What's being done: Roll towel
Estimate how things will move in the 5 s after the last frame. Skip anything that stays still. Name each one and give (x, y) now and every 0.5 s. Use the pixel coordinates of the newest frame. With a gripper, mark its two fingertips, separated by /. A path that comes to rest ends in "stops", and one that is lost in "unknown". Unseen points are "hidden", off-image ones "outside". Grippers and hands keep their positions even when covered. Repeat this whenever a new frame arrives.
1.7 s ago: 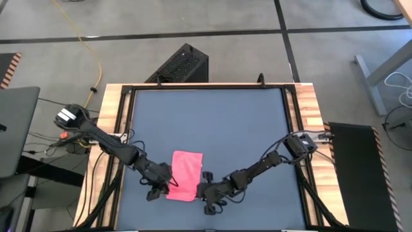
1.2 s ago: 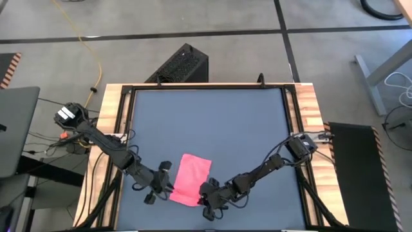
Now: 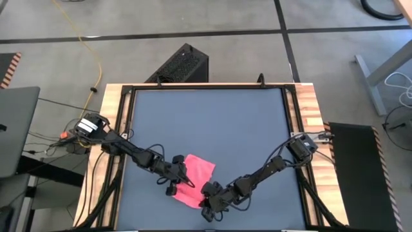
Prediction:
robot's left gripper: (184, 181)/(184, 181) (186, 183)/(186, 183) (191, 175)/(190, 178) (181, 194)/(177, 201) (182, 193)/(176, 203) (185, 192)/(180, 203) (184, 192)/(182, 199) (182, 197)/(182, 197) (182, 194)/(182, 194) (182, 192)/(182, 192) (181, 190)/(181, 190)
robot's right gripper: (204, 209)/(204, 208) (207, 203)/(207, 203) (206, 202)/(206, 201) (205, 202)/(206, 201) (205, 202)/(206, 202) (206, 203)/(206, 202) (205, 202)/(206, 202) (205, 202)/(206, 201) (205, 207)/(207, 201) (211, 207)/(212, 199) (201, 207)/(201, 200)

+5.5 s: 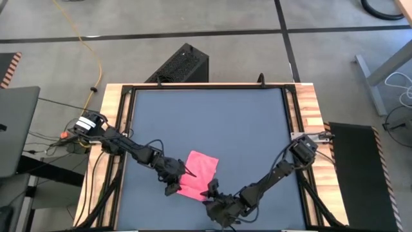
pink towel: (198, 176) (198, 175) (198, 174) (199, 175) (200, 176) (199, 177) (196, 178) (193, 181) (192, 185) stops
robot's left gripper: (181, 189)/(181, 189) (181, 187)/(181, 187) (182, 187)/(182, 188) (181, 182)/(180, 184) (192, 173)/(191, 175) (187, 183)/(187, 186) (184, 188)/(184, 190) (183, 194)/(183, 194) (179, 199)/(179, 199) (178, 196)/(176, 198) (175, 194)/(173, 197)
robot's right gripper: (202, 203)/(200, 195) (202, 200)/(199, 193) (201, 197)/(200, 194) (202, 198)/(202, 197) (204, 200)/(204, 200) (203, 200)/(203, 200) (206, 201)/(206, 200) (205, 202)/(205, 201) (201, 208)/(201, 208) stops

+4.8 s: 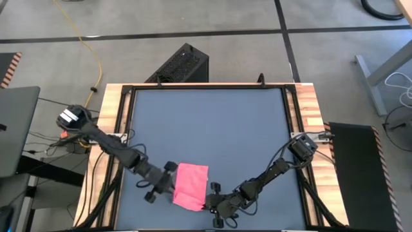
pink towel: (191, 186) (191, 186) (191, 186) (191, 186) (191, 186) (188, 186) (182, 186) (178, 183) stops
robot's left gripper: (175, 190)/(173, 193) (175, 197)/(173, 199) (179, 192)/(177, 193) (178, 194)/(176, 194) (178, 200)/(177, 201) (179, 204)/(179, 204) (168, 207)/(168, 207) (165, 203)/(165, 203) (169, 185)/(169, 190) (177, 188)/(175, 198) (176, 196)/(176, 197)
robot's right gripper: (201, 209)/(201, 208) (201, 208)/(201, 208) (200, 208)/(200, 207) (200, 208)/(200, 208) (199, 208)/(199, 208) (197, 206)/(197, 205) (195, 200)/(195, 199) (191, 194)/(191, 193) stops

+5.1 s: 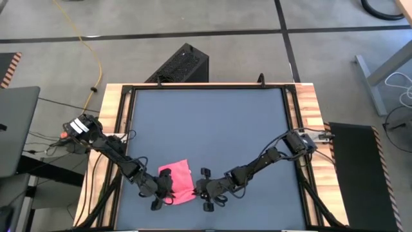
pink towel: (176, 182) (176, 183) (174, 185) (171, 187) (172, 182) (173, 178) (176, 174) (179, 170) (180, 169) stops
robot's left gripper: (175, 197)/(175, 197) (175, 197)/(175, 197) (169, 203)/(169, 203) (163, 202)/(163, 202) (165, 193)/(165, 193) (165, 190)/(165, 190) (168, 186)/(168, 187) (171, 181)/(171, 183) stops
robot's right gripper: (191, 195)/(191, 192) (195, 193)/(195, 188) (182, 175)/(181, 168) (178, 180)/(177, 177) (178, 175)/(178, 174) (181, 194)/(179, 187) (184, 197)/(179, 189) (185, 191)/(182, 184) (189, 189)/(187, 183) (190, 195)/(189, 189) (192, 191)/(189, 184)

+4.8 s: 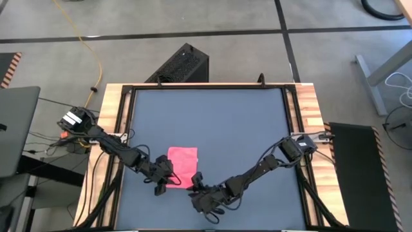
pink towel: (182, 168) (182, 167) (182, 166) (182, 166) (182, 166) (184, 166) (186, 167) (188, 169) (187, 173) (186, 175) (185, 176)
robot's left gripper: (171, 179)/(172, 183) (172, 180)/(171, 186) (170, 169)/(169, 176) (170, 178)/(167, 185) (166, 182)/(163, 187) (169, 175)/(167, 179) (170, 175)/(168, 179) (172, 179)/(172, 179) (168, 186)/(168, 186) (167, 191)/(167, 191) (167, 189)/(167, 189)
robot's right gripper: (188, 195)/(186, 189) (192, 186)/(189, 179) (191, 187)/(191, 186) (191, 189)/(191, 188) (191, 189)/(191, 188) (191, 189)/(191, 188) (191, 190)/(191, 189) (193, 193)/(193, 193) (198, 198)/(198, 197) (198, 199)/(199, 197) (204, 202)/(205, 197)

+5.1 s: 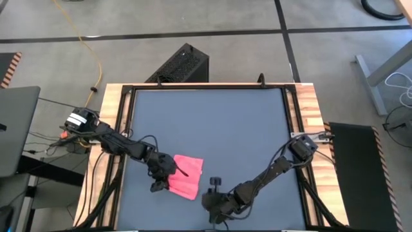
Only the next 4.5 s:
robot's left gripper: (167, 189)/(167, 189) (169, 188)/(169, 188) (169, 187)/(169, 187) (169, 187)/(169, 187) (165, 189)/(164, 191) (170, 181)/(170, 182) (177, 193)/(174, 197) (181, 188)/(177, 196) (181, 186)/(180, 189) (178, 190)/(178, 190)
robot's right gripper: (203, 203)/(203, 197) (194, 202)/(192, 193) (192, 199)/(190, 191) (190, 194)/(190, 194) (191, 195)/(191, 194) (191, 193)/(191, 192) (191, 192)/(191, 191) (191, 192)/(191, 192) (192, 194)/(192, 193) (192, 197)/(193, 192)

